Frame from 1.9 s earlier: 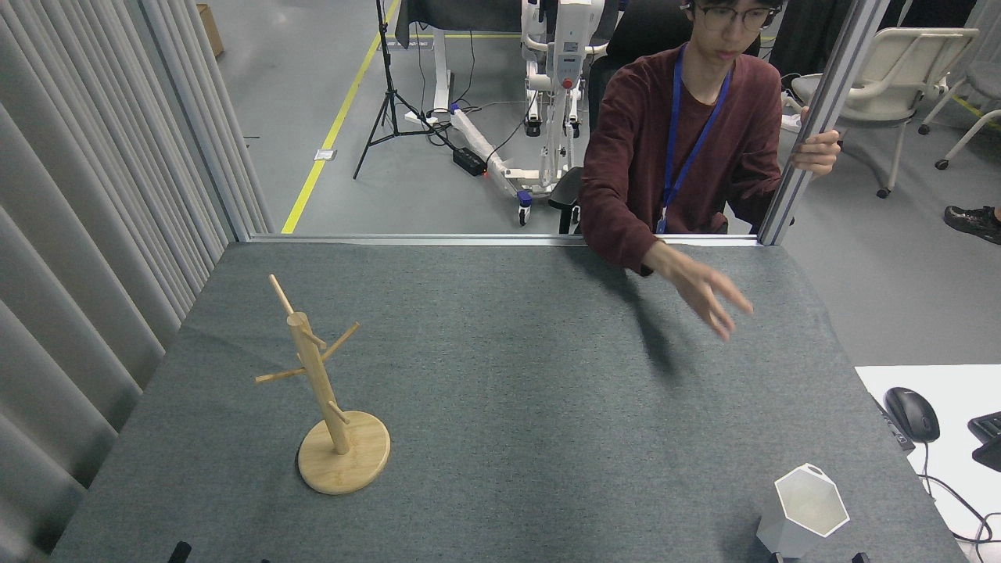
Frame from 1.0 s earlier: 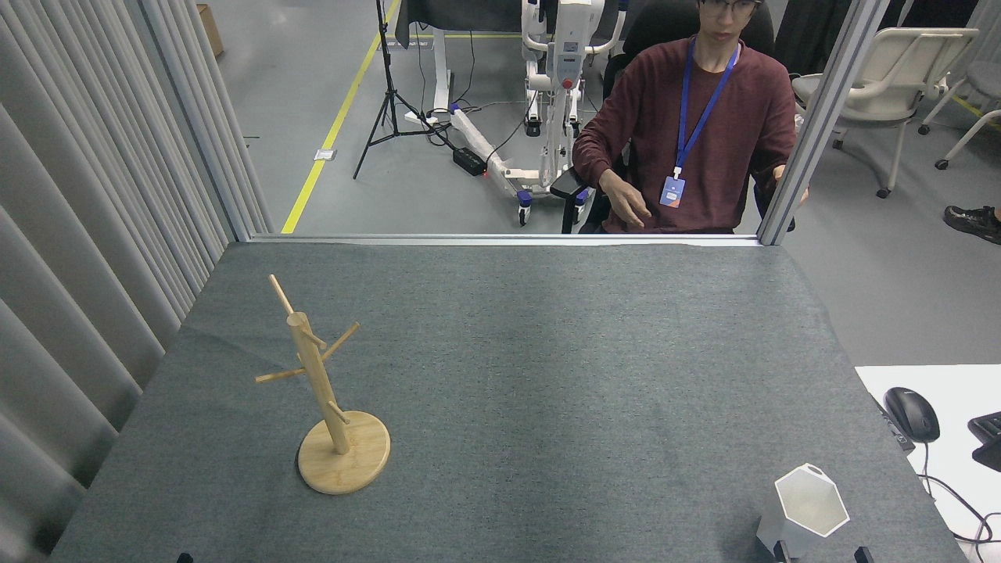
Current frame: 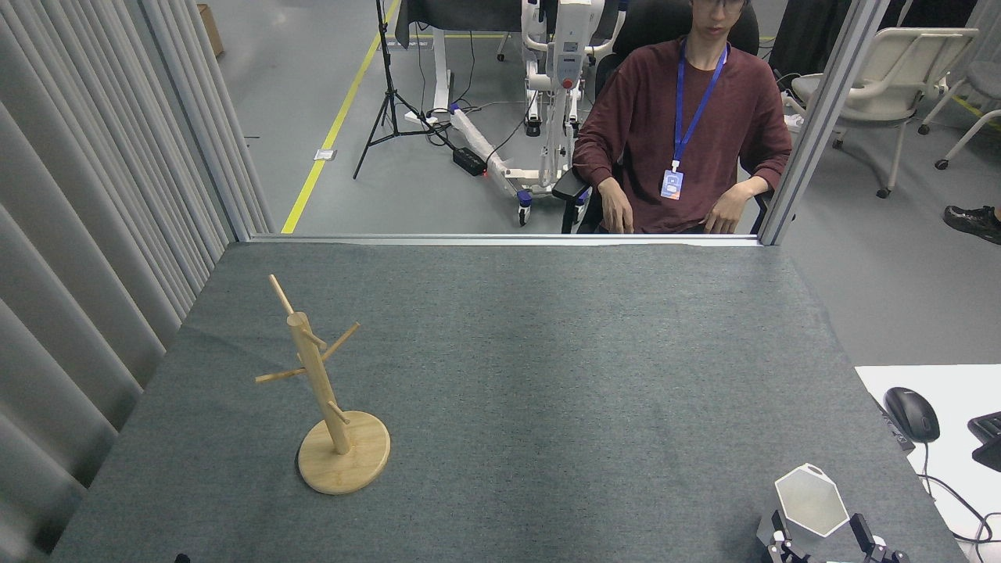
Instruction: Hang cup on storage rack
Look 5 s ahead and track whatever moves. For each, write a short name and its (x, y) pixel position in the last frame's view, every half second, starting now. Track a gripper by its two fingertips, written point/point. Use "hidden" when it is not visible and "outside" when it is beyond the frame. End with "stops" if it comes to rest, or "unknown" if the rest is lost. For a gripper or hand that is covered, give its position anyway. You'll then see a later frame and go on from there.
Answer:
white hexagonal cup: (802, 511) (803, 505) (805, 481) (707, 456) (583, 476) (511, 496) (493, 502) (487, 510) (497, 509) (551, 484) (513, 499)
robot's left gripper: (202, 557)/outside (200, 557)/outside (224, 548)/outside (447, 518)/outside (482, 521)/outside (491, 510)/outside stops
robot's right gripper: (848, 509)/(776, 508) (834, 497)/(779, 496) (822, 471)/(778, 474) (735, 439)/(692, 453) (584, 461)/(543, 487) (520, 482)/(478, 513) (503, 485)/(460, 518) (496, 490)/(453, 524) (512, 484)/(470, 517) (564, 458)/(522, 486) (518, 471)/(475, 505)

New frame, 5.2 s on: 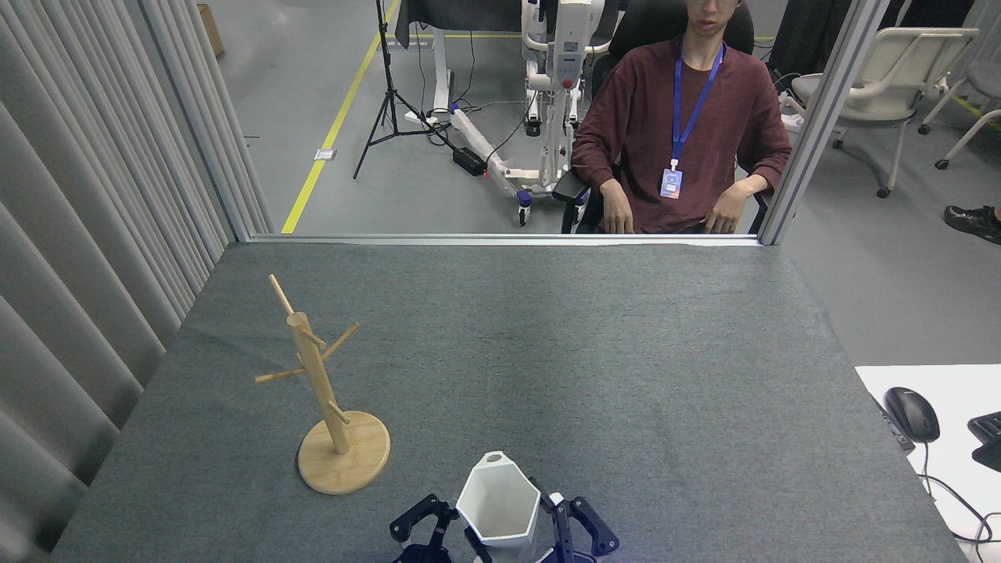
white hexagonal cup: (499, 505) (480, 514) (479, 513) (488, 513) (490, 513) (486, 513) (412, 487) (299, 454) (247, 424) (276, 402) (293, 396)
robot's left gripper: (498, 509)/outside (502, 502)/outside (520, 513)/(540, 552) (525, 517)/(541, 549) (524, 515)/(540, 548) (520, 514)/(536, 546) (465, 481)/(483, 509) (309, 447)/(334, 466) (278, 402)/(302, 419) (308, 396)/(330, 416) (302, 378)/(351, 424)
robot's right gripper: (511, 481)/(468, 517) (492, 494)/(448, 533) (493, 491)/(447, 533) (509, 486)/(444, 544) (515, 478)/(447, 537) (544, 435)/(468, 487) (756, 426)/(686, 424) (746, 508)/(677, 524) stops

